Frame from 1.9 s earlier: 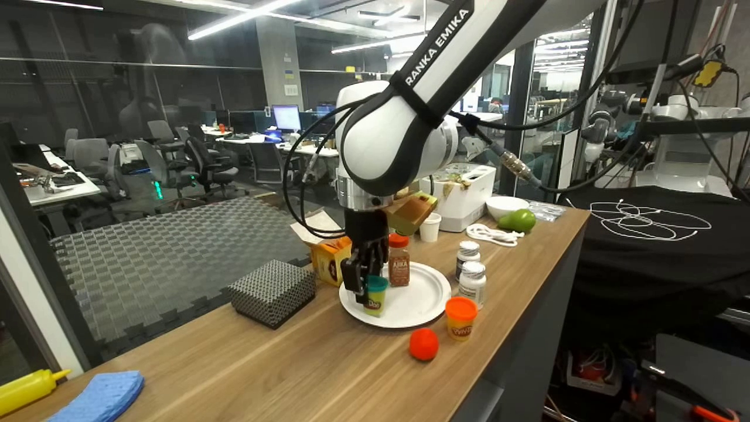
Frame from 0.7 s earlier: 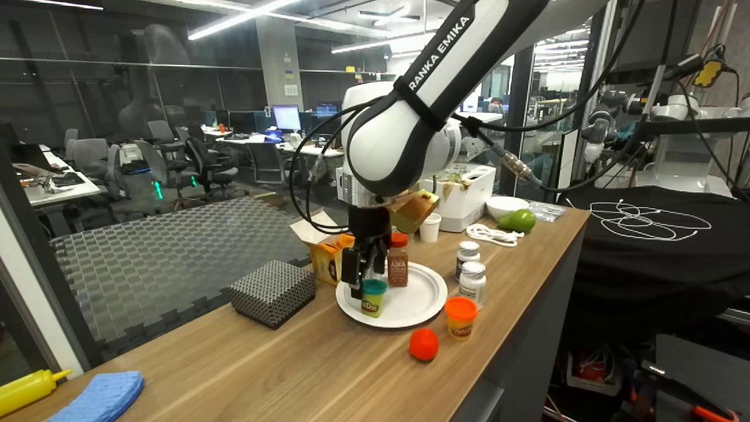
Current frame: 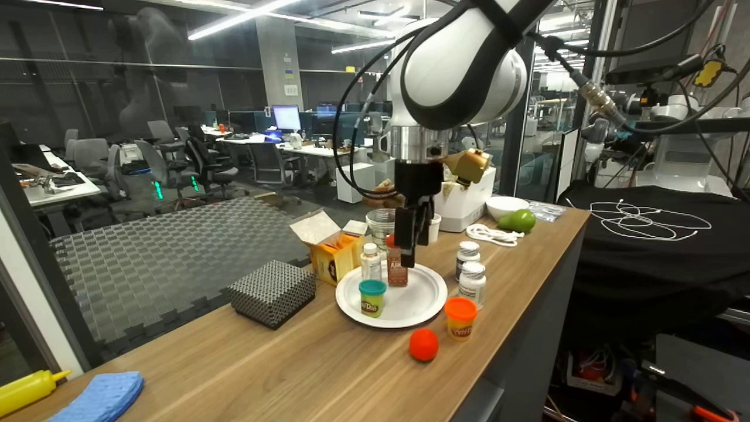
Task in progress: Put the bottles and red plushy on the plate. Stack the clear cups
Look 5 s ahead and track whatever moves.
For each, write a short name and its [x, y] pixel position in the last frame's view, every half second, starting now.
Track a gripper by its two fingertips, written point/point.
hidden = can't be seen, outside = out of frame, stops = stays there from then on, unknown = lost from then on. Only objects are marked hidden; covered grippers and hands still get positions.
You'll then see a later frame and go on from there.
white bottle with purple label: [468, 261] [468, 261] [468, 261] [468, 261] [468, 261] [465, 263] [461, 260] [447, 243] [429, 256] [425, 273] [421, 267]
gripper: [422, 246]/[409, 267] [448, 230]/[425, 244] [477, 238]/[446, 249] [484, 236]/[450, 246] [491, 242]/[457, 253] [478, 254]/[458, 259] [474, 252]/[455, 257] [460, 228]/[442, 233] [442, 247]/[424, 253] [433, 260]/[415, 268] [430, 255]/[413, 262]

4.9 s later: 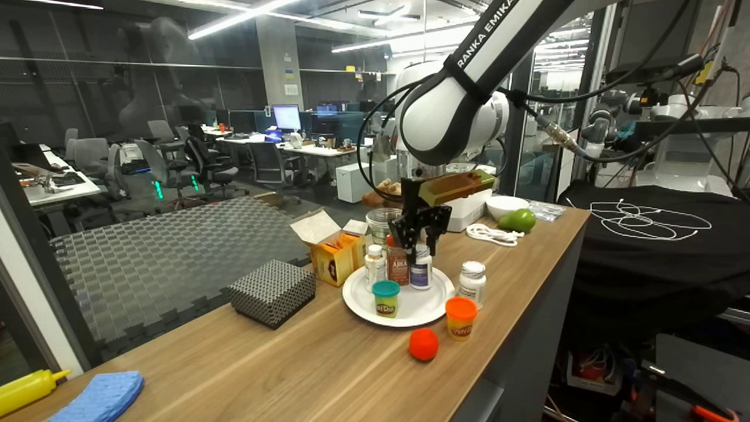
white bottle with pale label: [471, 286] [471, 286] [471, 286] [471, 286] [471, 286] [471, 286] [471, 286] [471, 286] [471, 286] [470, 277] [468, 266]
gripper: [430, 255]/[413, 263] [439, 249]/[410, 261] [454, 242]/[422, 253] [477, 234]/[445, 243] [469, 237]/[436, 245] [477, 244]/[442, 252] [492, 258]/[453, 265] [498, 259]/[458, 267] [496, 268]/[458, 278] [487, 277]/[466, 283] [486, 261]/[464, 266]

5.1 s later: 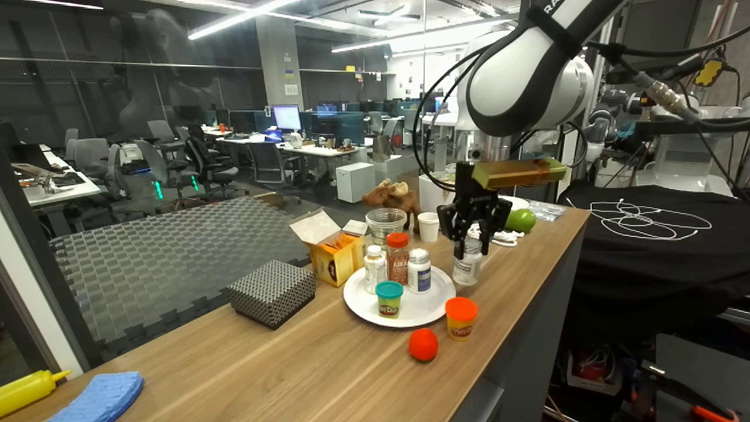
white bottle with pale label: [468, 263] [445, 272] [425, 283] [415, 290] [404, 285] [396, 277] stops
gripper: [482, 254]/[461, 258] [459, 255]/[438, 262] [436, 273]/[416, 281] [425, 280]/[407, 289] [415, 275]/[396, 283] [406, 267]/[387, 275] [409, 262]/[379, 274] [407, 255]/[372, 268] [411, 248]/[376, 262] [434, 249]/[397, 263] [457, 275]/[418, 285]

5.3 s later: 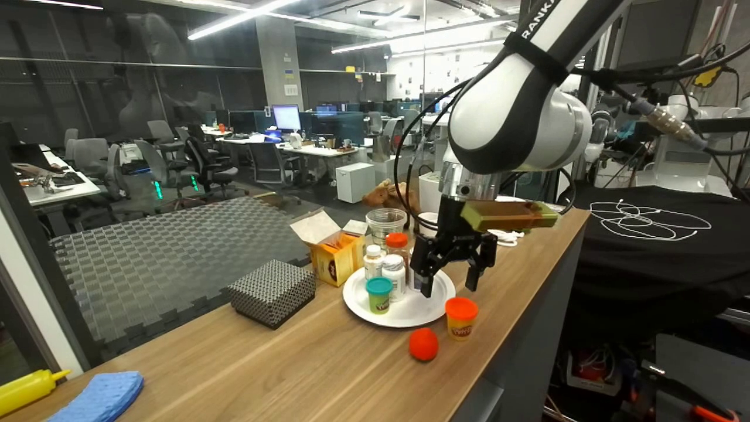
orange Play-Doh tub: [461, 318] [461, 318] [461, 318] [461, 318] [461, 319] [455, 307] [444, 290] [429, 290] stops
gripper: [469, 290]/[428, 297] [475, 294]/[433, 300] [482, 302]/[438, 310] [482, 312]/[442, 320] [473, 322]/[447, 327] [469, 308]/[443, 311] [454, 285]/[429, 288] [437, 289]/[414, 292] [440, 288]/[418, 292] [443, 279]/[403, 286] [444, 281]/[397, 288]

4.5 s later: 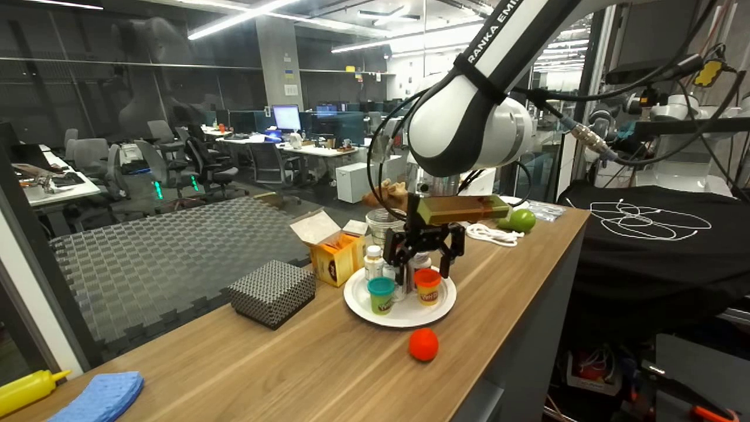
red plush strawberry: [423, 345] [423, 345] [423, 345] [423, 345] [423, 345] [423, 345] [420, 331] [416, 313] [411, 302] [403, 302] [403, 302]
gripper: [442, 278]/[402, 285] [446, 282]/[398, 290] [454, 311]/[400, 317] [452, 319]/[400, 326] [446, 327]/[396, 337] [445, 342]/[404, 353] [439, 348]/[412, 355] [435, 336]/[408, 341] [427, 301]/[402, 302] [421, 305]/[386, 308] [434, 286]/[387, 290]

